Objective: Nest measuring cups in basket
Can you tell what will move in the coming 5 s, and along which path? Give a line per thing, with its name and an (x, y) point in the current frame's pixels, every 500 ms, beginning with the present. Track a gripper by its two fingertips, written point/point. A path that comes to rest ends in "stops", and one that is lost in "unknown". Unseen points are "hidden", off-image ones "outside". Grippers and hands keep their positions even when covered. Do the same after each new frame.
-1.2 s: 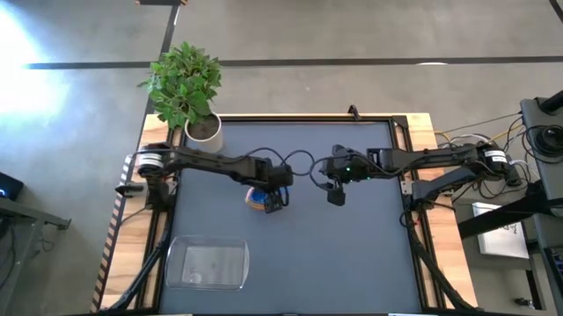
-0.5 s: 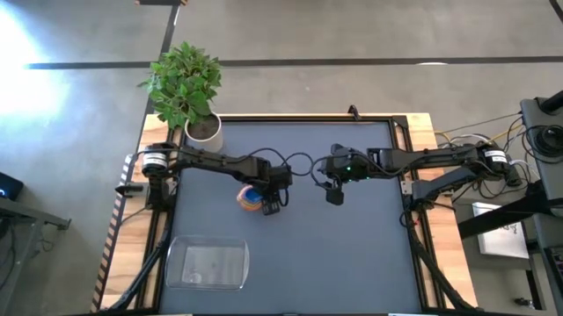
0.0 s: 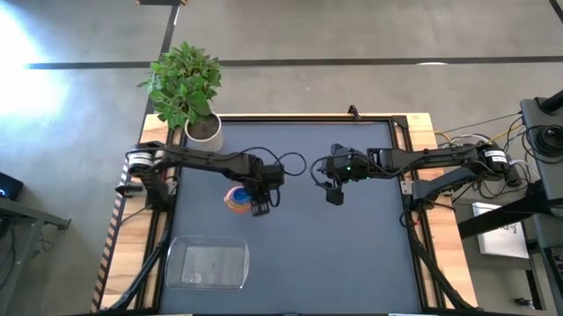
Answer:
stack of nested measuring cups: (244, 198) (222, 220) (200, 241) hidden (203, 264) stops
robot's left gripper: (262, 194)/(264, 201) (244, 202)/(245, 209) (223, 225)/(225, 233) (220, 247)/(222, 256) (223, 255)/(223, 263) (222, 250)/(225, 268) (227, 248)/(226, 266) (216, 217)/(216, 218) (193, 186)/(193, 186) (199, 189)/(199, 189) (208, 199)/(208, 199)
robot's right gripper: (315, 183)/(317, 171) (316, 183)/(317, 171) (316, 184)/(318, 172) (315, 184)/(317, 171) (315, 185)/(317, 173) (315, 186)/(317, 174) (315, 186)/(317, 174) (318, 184)/(316, 170) (365, 154)/(366, 147) (364, 163)/(364, 162) (358, 165)/(358, 165)

